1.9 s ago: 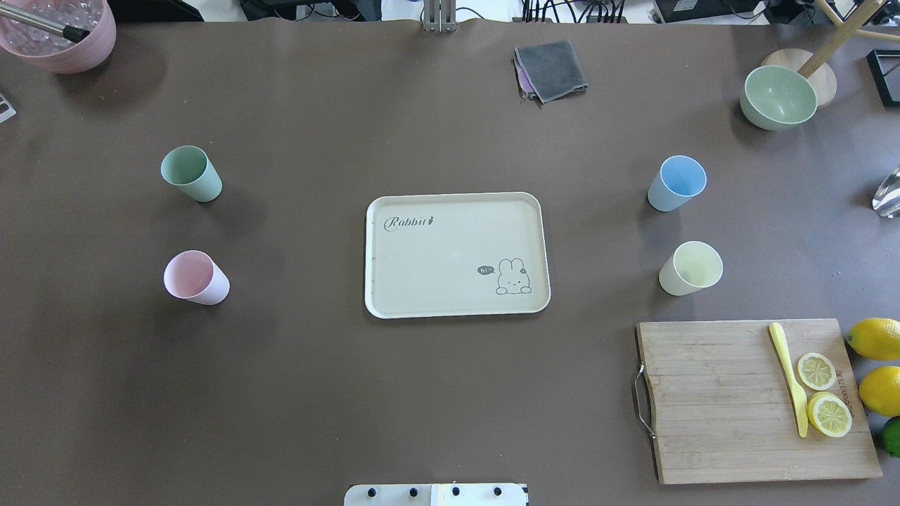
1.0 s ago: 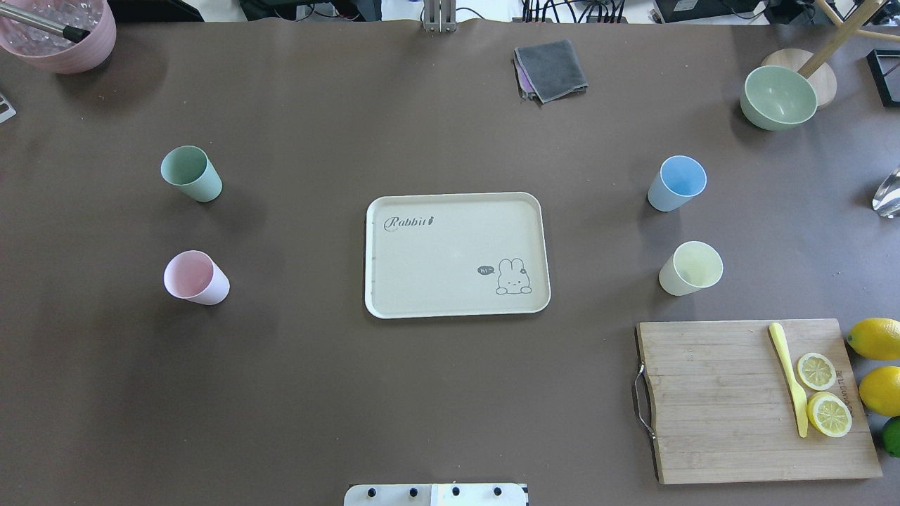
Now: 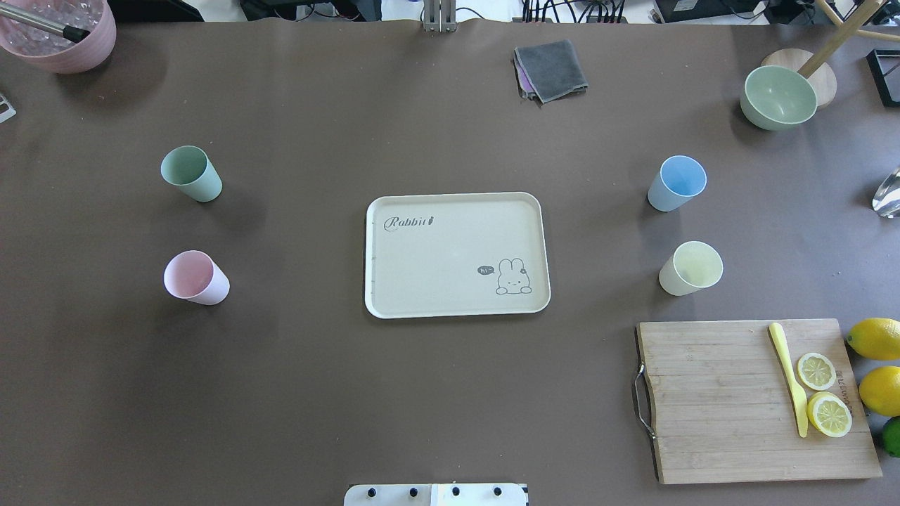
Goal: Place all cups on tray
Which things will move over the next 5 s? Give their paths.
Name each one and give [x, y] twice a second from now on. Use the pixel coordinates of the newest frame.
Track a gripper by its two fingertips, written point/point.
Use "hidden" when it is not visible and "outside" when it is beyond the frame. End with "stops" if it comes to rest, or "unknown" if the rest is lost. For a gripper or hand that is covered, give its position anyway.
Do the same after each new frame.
robot's left gripper: outside outside outside outside [18, 172]/[66, 177] [59, 199]/[109, 201] [61, 199]/[111, 200] [62, 200]/[112, 201] [96, 225]/[146, 226] [130, 252]/[178, 254] [138, 263]/[186, 266]
robot's right gripper: outside outside outside outside outside [843, 190]/[899, 195] [752, 226]/[804, 225] [711, 250]/[761, 245] [699, 256]/[749, 251] [699, 259]/[749, 253] [697, 268]/[740, 262]

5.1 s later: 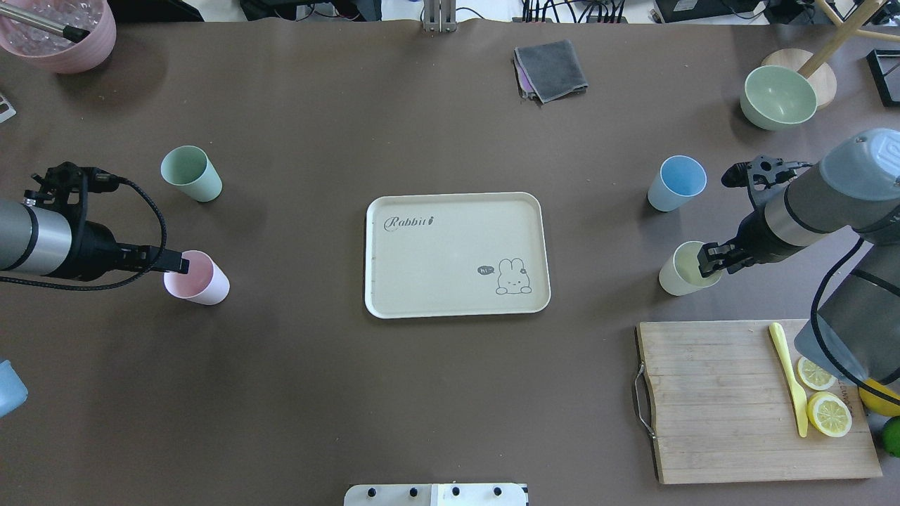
pink cup: [195, 277] [195, 277] [197, 277] [207, 275] [252, 250] [297, 226] [339, 233] [378, 263] [406, 286] [404, 286] [400, 271]
pale yellow cup: [692, 268] [678, 261] [661, 233] [628, 207] [583, 222] [538, 237] [518, 244] stops
robot's left gripper: [139, 264]/[186, 266] [147, 267]/[186, 269] [153, 269]/[191, 271] [184, 282]/[191, 283] [197, 258]/[199, 258] [270, 219]/[272, 218] [329, 231]/[331, 230] [372, 267]/[374, 267] [387, 293]/[388, 293] [385, 291]/[387, 291] [379, 274]/[380, 274]
robot's right gripper: [699, 271]/[727, 267] [687, 265]/[689, 264] [676, 236]/[677, 235] [640, 208]/[642, 208] [592, 213]/[594, 213] [541, 242]/[543, 241] [527, 249]/[535, 249] [503, 220]/[549, 224] [543, 168]/[596, 173] [620, 128]/[674, 132] [656, 120]/[710, 121]

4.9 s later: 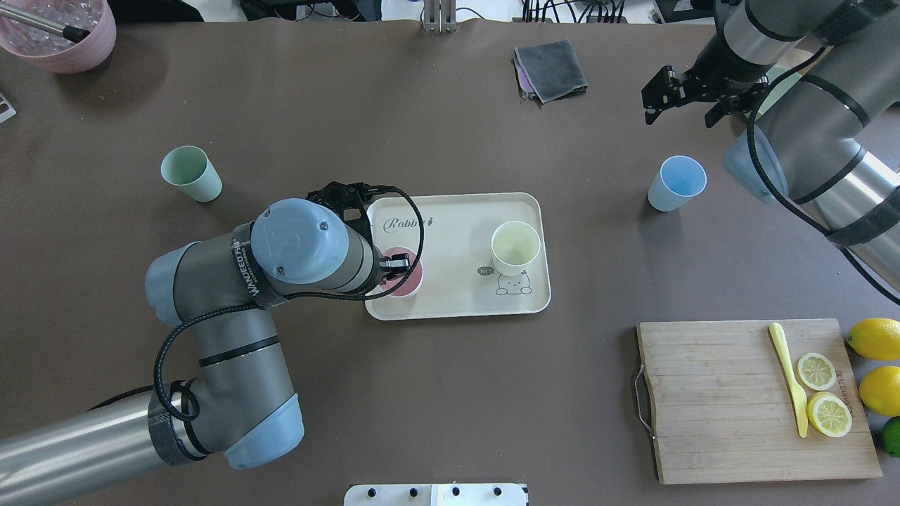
blue cup: [678, 183] [678, 183] [678, 183] [678, 183] [671, 180] [646, 166] [612, 141] [561, 145] [541, 153] [533, 169] [522, 190]
robot's left gripper: [380, 278]/[381, 278] [379, 270]/[382, 270] [371, 265]/[395, 260] [356, 247]/[400, 240] [337, 213]/[381, 206] [274, 164]/[319, 162] [190, 142]/[234, 146] [156, 134]/[197, 142] [130, 151]/[169, 159] [138, 160]/[177, 167] [170, 173]/[198, 177]
robot's right gripper: [648, 120]/[703, 123] [672, 118]/[726, 118] [689, 144]/[741, 144] [680, 182]/[729, 181] [669, 190]/[701, 189] [668, 164]/[669, 164] [634, 140]/[635, 140] [582, 144]/[583, 144] [563, 153]/[564, 154] [551, 176]/[552, 176] [542, 194]/[544, 195]

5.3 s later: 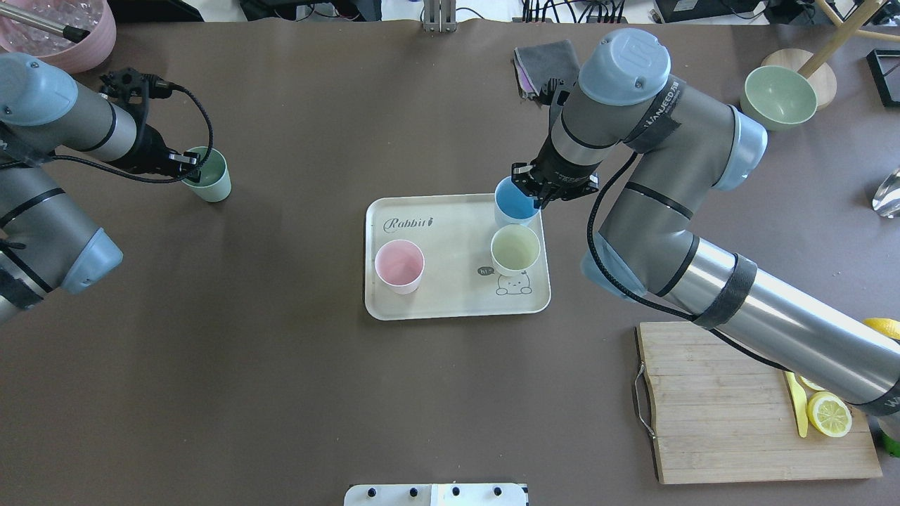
green cup: [207, 174] [233, 152] [272, 139] [344, 168] [385, 191] [410, 205] stops
robot's left gripper: [184, 174]/[200, 176] [212, 149]/[213, 149] [256, 134]/[257, 134] [325, 171]/[327, 171] [376, 207]/[377, 207] [393, 202]/[394, 202] [378, 201]/[411, 197] [301, 153]/[355, 153] [161, 108]/[218, 108] [68, 105]/[127, 110] outside/[1, 131]
robot's right gripper: [538, 202]/[539, 203] [536, 203]/[537, 203] [520, 196]/[532, 198] [507, 164]/[556, 176] [537, 144]/[590, 159] [556, 144]/[608, 157] [611, 143]/[664, 154] [743, 170]/[795, 176] [806, 170]/[861, 174] [894, 177]/outside outside

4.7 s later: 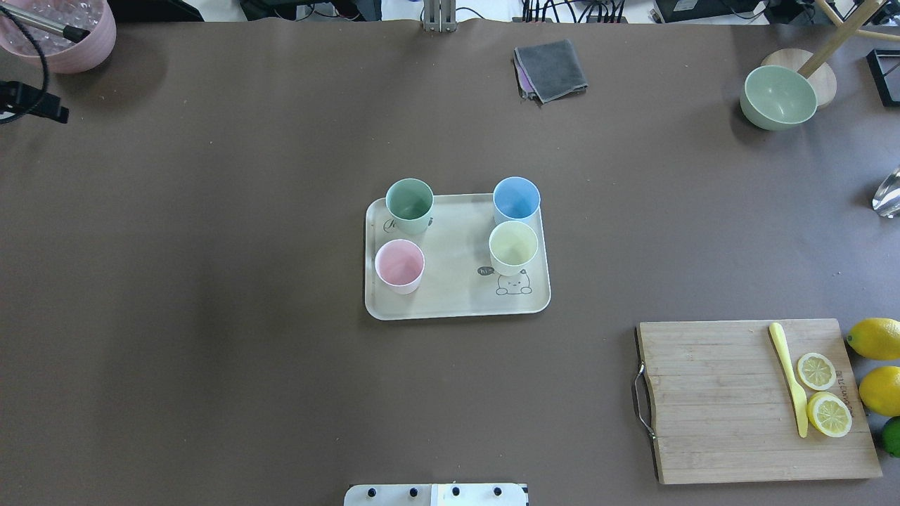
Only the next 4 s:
robot's left gripper: [6, 107]/[65, 116] outside outside outside outside outside stops

